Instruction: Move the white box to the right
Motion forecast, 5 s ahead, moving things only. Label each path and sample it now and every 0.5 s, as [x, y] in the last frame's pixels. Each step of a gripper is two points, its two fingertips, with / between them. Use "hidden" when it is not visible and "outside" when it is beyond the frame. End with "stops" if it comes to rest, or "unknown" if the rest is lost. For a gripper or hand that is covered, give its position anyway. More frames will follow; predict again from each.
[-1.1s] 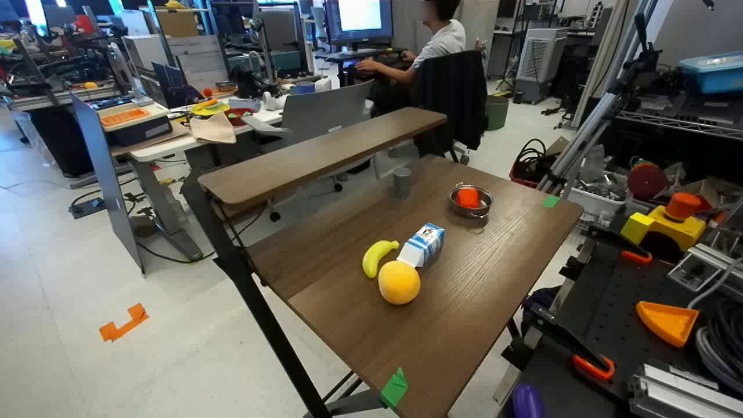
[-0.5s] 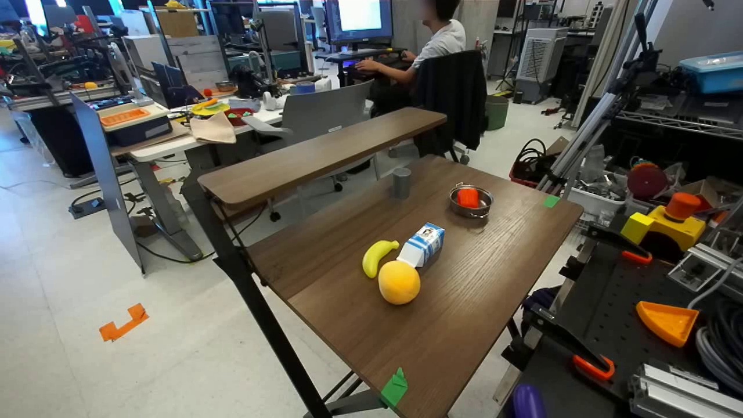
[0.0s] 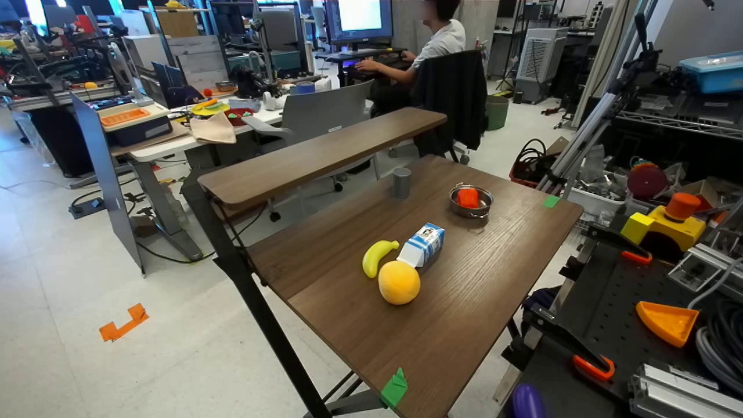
white and blue milk carton: [421, 246] [421, 246] [421, 246] [421, 246] [421, 246] [421, 246] [421, 246] [417, 244] [426, 224] [458, 176] [480, 137]
gripper: outside outside [501, 97]/[440, 67] [495, 170]/[450, 146] [474, 214]/[434, 192] [455, 229]/[418, 210] [449, 241]/[412, 225] [435, 246]/[410, 235] [434, 236]/[416, 229] [478, 179]/[458, 172] [499, 140]/[483, 132]

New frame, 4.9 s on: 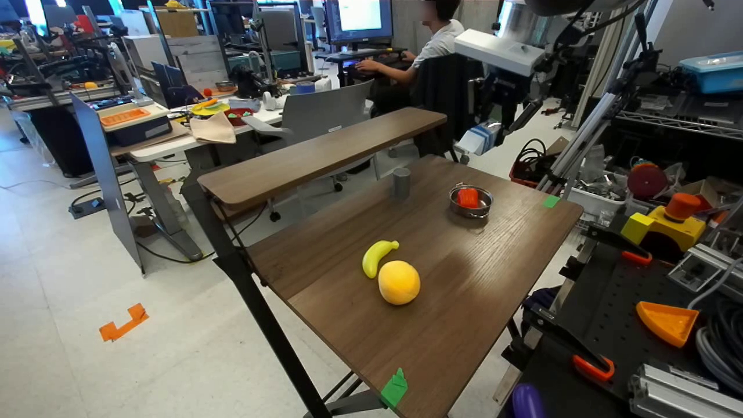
white and blue milk carton: [479, 139] [486, 120] [474, 120] [465, 132] [465, 149] [465, 158] [462, 165] stops
gripper: [498, 144]/[481, 136] [505, 125]/[494, 116] [491, 124]/[483, 115] [483, 136]/[475, 127] [484, 152]/[478, 143] [484, 160]/[477, 150] [487, 164]/[473, 143] [483, 166]/[469, 145] [451, 156]/[430, 134] [455, 145]/[411, 124] [487, 173]/[420, 160]

